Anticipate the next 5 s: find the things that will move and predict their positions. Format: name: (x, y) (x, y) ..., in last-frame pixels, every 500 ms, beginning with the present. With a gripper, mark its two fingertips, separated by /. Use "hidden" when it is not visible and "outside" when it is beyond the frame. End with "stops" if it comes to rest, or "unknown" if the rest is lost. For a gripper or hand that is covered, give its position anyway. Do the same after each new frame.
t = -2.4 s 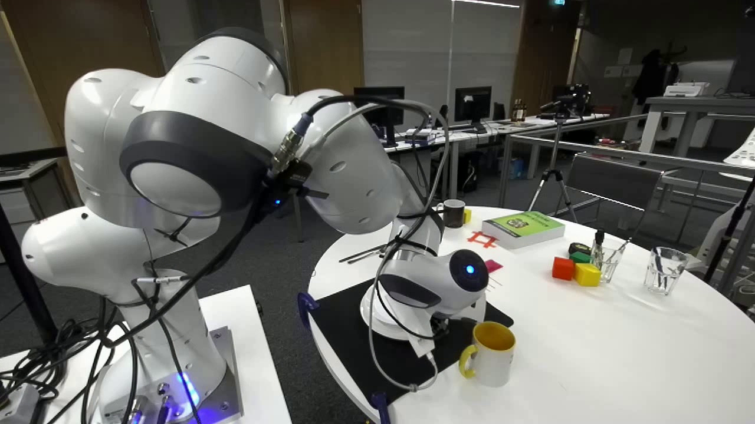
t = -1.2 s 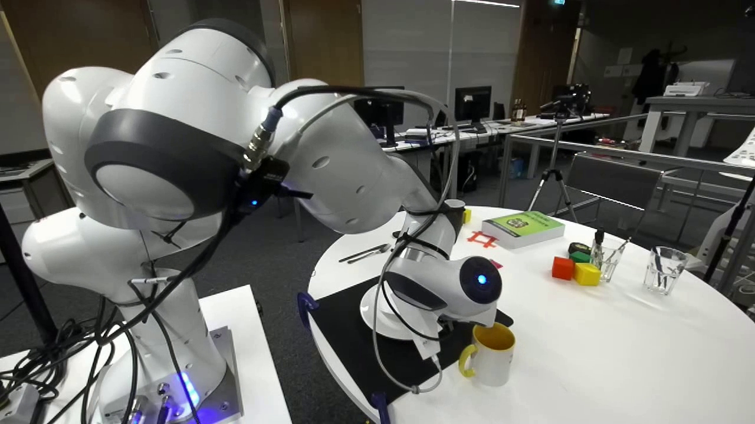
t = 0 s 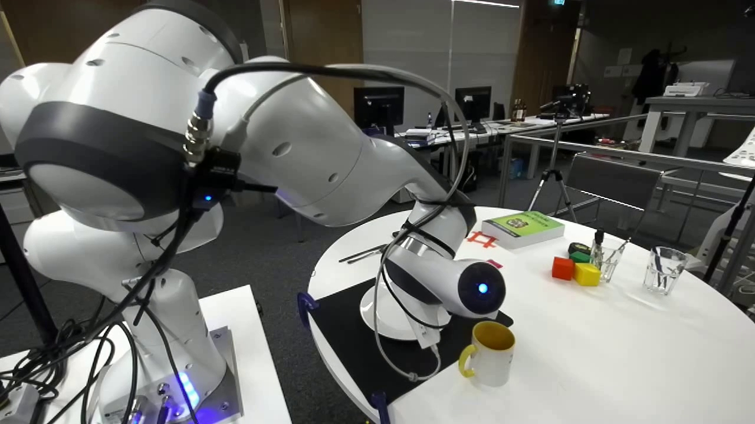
clear plastic plate: hidden hidden (449, 260) (489, 286) (489, 288) (495, 298) (515, 306) (543, 311) (573, 317) (586, 327) (599, 338)
gripper: (434, 290)/(433, 288) (439, 272)/(438, 271) (464, 278)/(464, 277) (494, 313)/(494, 311) (491, 315)/(491, 313) (491, 326)/(491, 324) (510, 335)/(511, 333) (536, 340)/(537, 338) (561, 346)/(562, 344) (574, 357)/(575, 356) (585, 365)/(585, 363)

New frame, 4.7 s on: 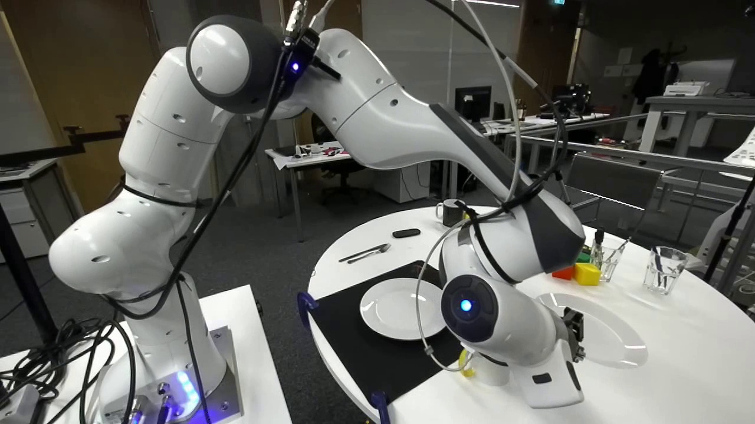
clear plastic plate: (590, 330) (604, 342) (606, 351) (596, 352) (587, 357) (587, 361) (588, 363) (589, 366) stops
gripper: (576, 358)/(577, 357) (589, 370)/(590, 368) (595, 381)/(596, 379) (585, 377)/(586, 376) (579, 381)/(580, 380) (579, 384)/(580, 383) (577, 387)/(578, 386) (581, 389)/(582, 387) (578, 401)/(586, 378) (577, 414)/(591, 368) (596, 414)/(609, 364)

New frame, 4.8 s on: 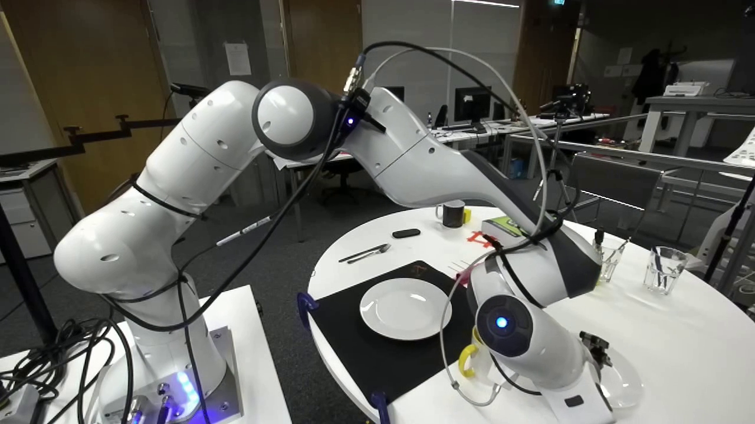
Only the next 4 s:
gripper: (589, 416)/(603, 368) (596, 404)/(609, 353) (585, 368)/(592, 317) (554, 313)/(552, 267) (512, 282)/(507, 243) (479, 277)/(472, 242) (451, 290)/(439, 257) (437, 299)/(424, 268) (440, 301)/(426, 273)

